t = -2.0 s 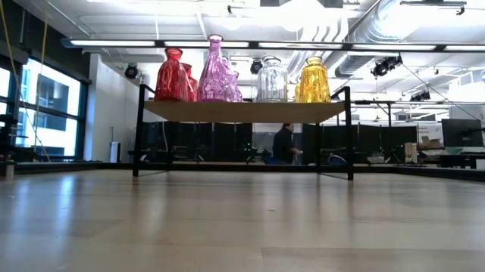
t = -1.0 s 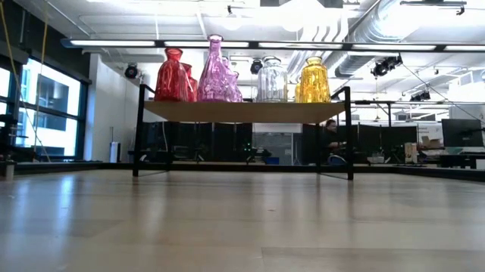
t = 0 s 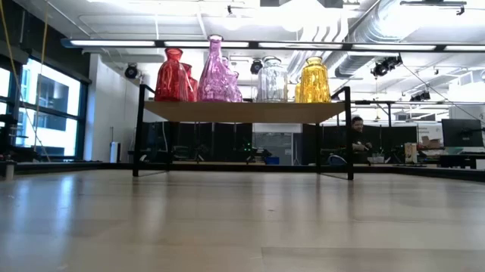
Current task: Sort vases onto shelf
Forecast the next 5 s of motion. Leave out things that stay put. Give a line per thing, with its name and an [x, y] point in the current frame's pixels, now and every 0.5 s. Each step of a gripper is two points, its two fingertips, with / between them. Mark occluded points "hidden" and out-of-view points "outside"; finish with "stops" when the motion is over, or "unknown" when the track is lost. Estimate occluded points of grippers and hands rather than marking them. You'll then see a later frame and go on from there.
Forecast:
yellow embossed glass vase: hidden hidden hidden hidden [2, 21] [44, 18] [45, 15] [76, 8] [102, 14] [119, 17] [117, 11]
robot's right gripper: outside outside outside outside outside outside outside outside outside/[121, 1] outside/[115, 10] outside/[111, 2]

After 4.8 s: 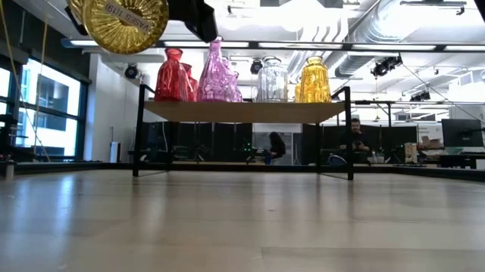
yellow embossed glass vase: [120, 15] [114, 5] [103, 2] [92, 0] hidden hidden hidden hidden [357, 11] [343, 36] [332, 60]
robot's right gripper: outside/[112, 6] outside/[110, 0] outside outside outside outside outside outside outside [330, 28]/[350, 39] [316, 47]/[337, 55]

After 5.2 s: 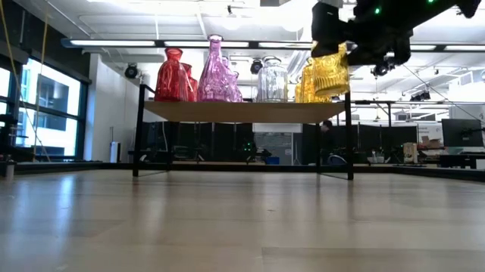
yellow embossed glass vase: [330, 67] [328, 71] [326, 75] [322, 75] [318, 75] [315, 76] [312, 76] [309, 76] stops
yellow ribbed glass vase: [314, 81] [314, 81] [313, 81] [310, 81] [308, 82] [306, 82] [304, 82] stops
robot's right gripper: [314, 54]/[336, 60] [313, 61]/[335, 67] [312, 66]/[334, 72] [308, 71]/[330, 77] [304, 72]/[327, 78] [303, 74]/[327, 80] [303, 75]/[327, 80] [297, 78]/[320, 83] [294, 78]/[317, 83] [293, 79]/[316, 83] [291, 82]/[315, 86]

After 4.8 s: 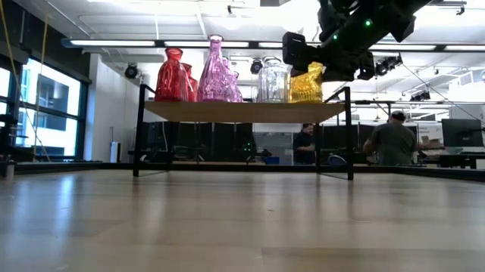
robot's left gripper: outside outside [85, 3]/outside [84, 3]/outside [82, 2]/outside [80, 4]/outside outside outside [102, 18]/[92, 4] [115, 47]/[108, 34] [120, 59]/[115, 47]
robot's right gripper: [292, 79]/[316, 84] [292, 79]/[317, 83] [292, 71]/[317, 77] [293, 68]/[318, 73] [293, 61]/[318, 67] [293, 50]/[318, 55] outside outside outside outside [308, 24]/[323, 30]

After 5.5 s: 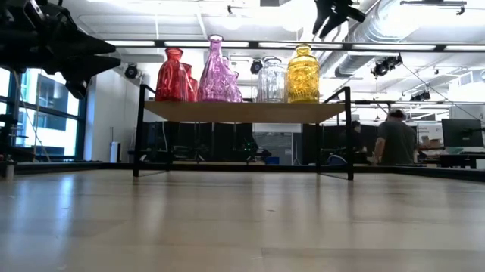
robot's right gripper: [312, 35]/[318, 38] [306, 45]/[306, 45] [307, 36]/[307, 36] [300, 43]/[300, 43] [303, 44]/[303, 44] [300, 47]/[300, 47] [304, 49]/[304, 49] [310, 52]/[310, 52] [308, 51]/[308, 51] [303, 42]/[303, 42] [298, 59]/[298, 59]

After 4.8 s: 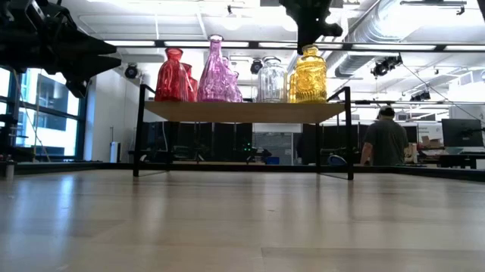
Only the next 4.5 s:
robot's right gripper: [299, 54]/[299, 54] [301, 63]/[301, 63] [302, 67]/[302, 67] [304, 68]/[304, 68] [305, 64]/[305, 64] [301, 64]/[301, 64] [302, 75]/[302, 75] [304, 79]/[304, 79] stops

